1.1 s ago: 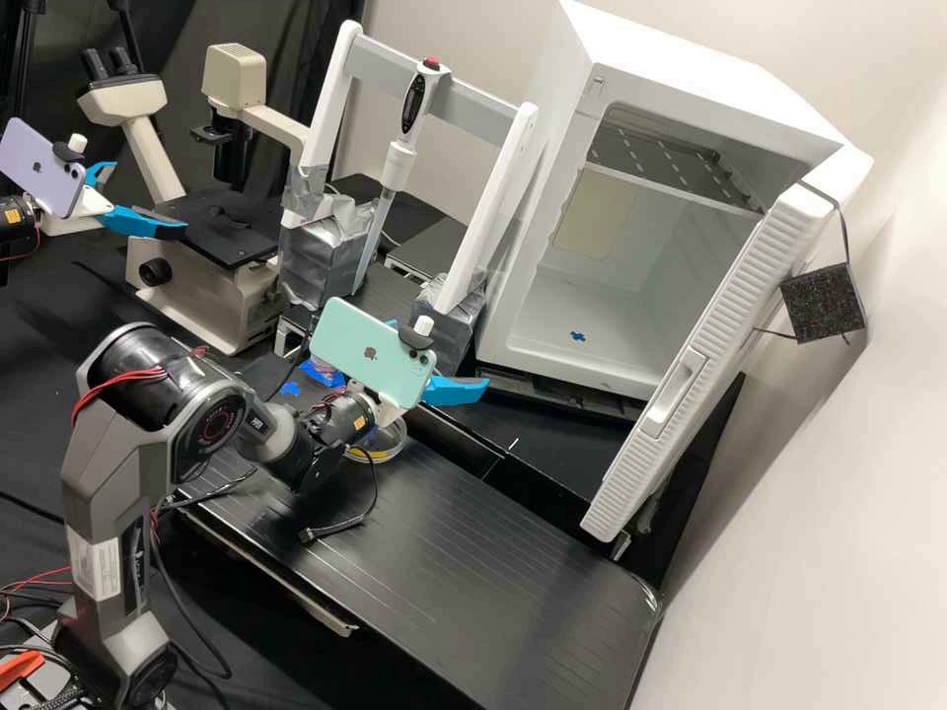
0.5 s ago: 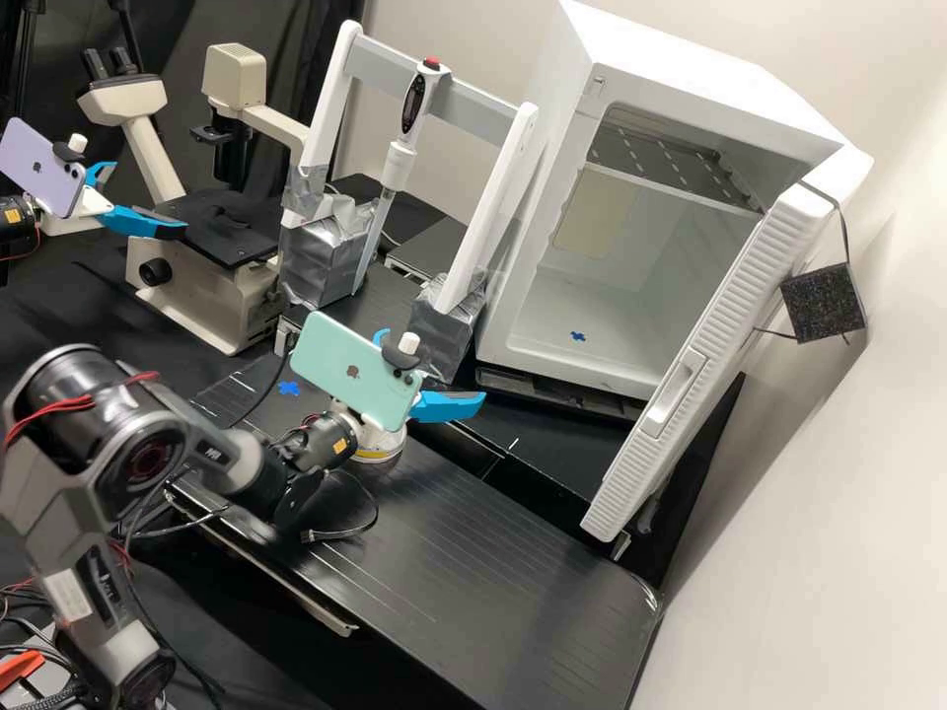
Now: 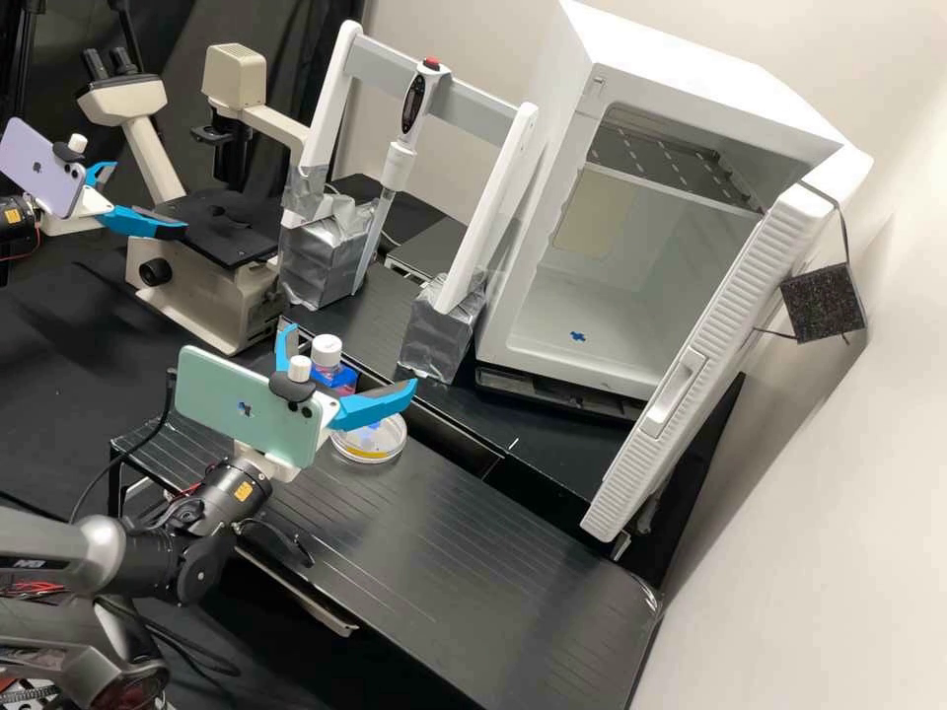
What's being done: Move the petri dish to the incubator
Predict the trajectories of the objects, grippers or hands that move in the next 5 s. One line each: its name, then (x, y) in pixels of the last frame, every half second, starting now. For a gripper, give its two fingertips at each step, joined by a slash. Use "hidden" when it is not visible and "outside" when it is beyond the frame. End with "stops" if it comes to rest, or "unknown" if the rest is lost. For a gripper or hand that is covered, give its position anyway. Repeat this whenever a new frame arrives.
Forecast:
clear petri dish: (368, 433) (368, 433) (368, 433) (368, 433) (368, 433) (368, 433) (367, 430) (384, 424) (442, 423) (506, 394) (568, 353)
robot's right gripper: (413, 392)/(296, 335) (418, 430)/(309, 375) (432, 449)/(328, 390) (425, 453)/(320, 395) (423, 444)/(340, 397) (423, 445)/(341, 398) (420, 443)/(337, 396) (436, 446)/(354, 389) (491, 450)/(417, 384) (550, 424)/(480, 356) (619, 371)/(554, 311)

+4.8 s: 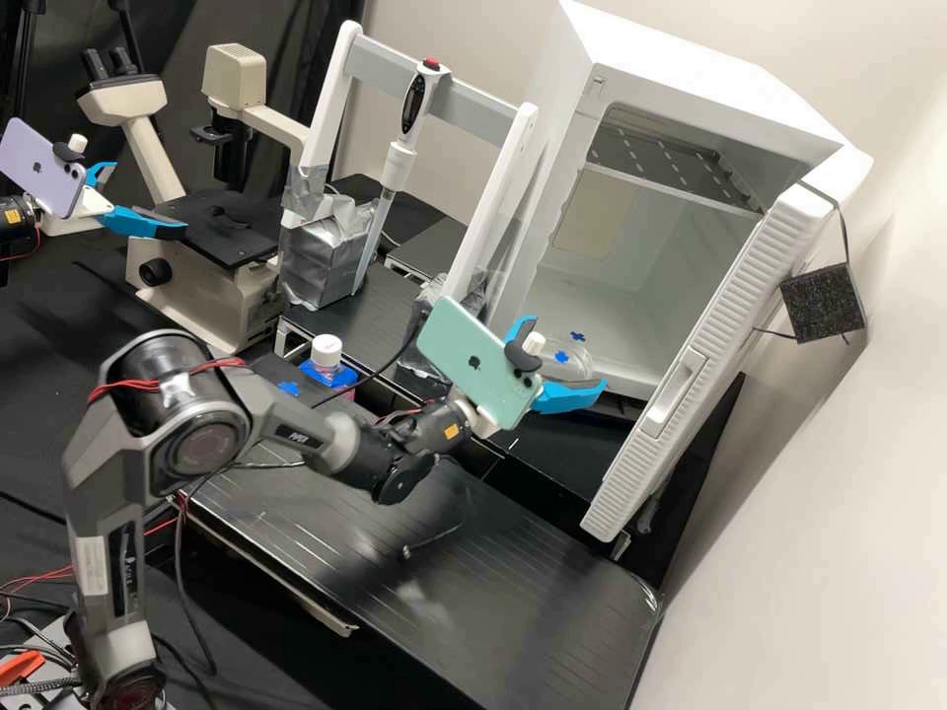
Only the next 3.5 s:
clear petri dish: (558, 361) (583, 340) stops
robot's right gripper: (601, 387)/(533, 322) (630, 358)/(569, 306) (636, 353)/(577, 300) (636, 355)/(576, 303) (637, 371)/(563, 305) (630, 371)/(551, 311) (631, 377)/(551, 311) (626, 379)/(538, 311)

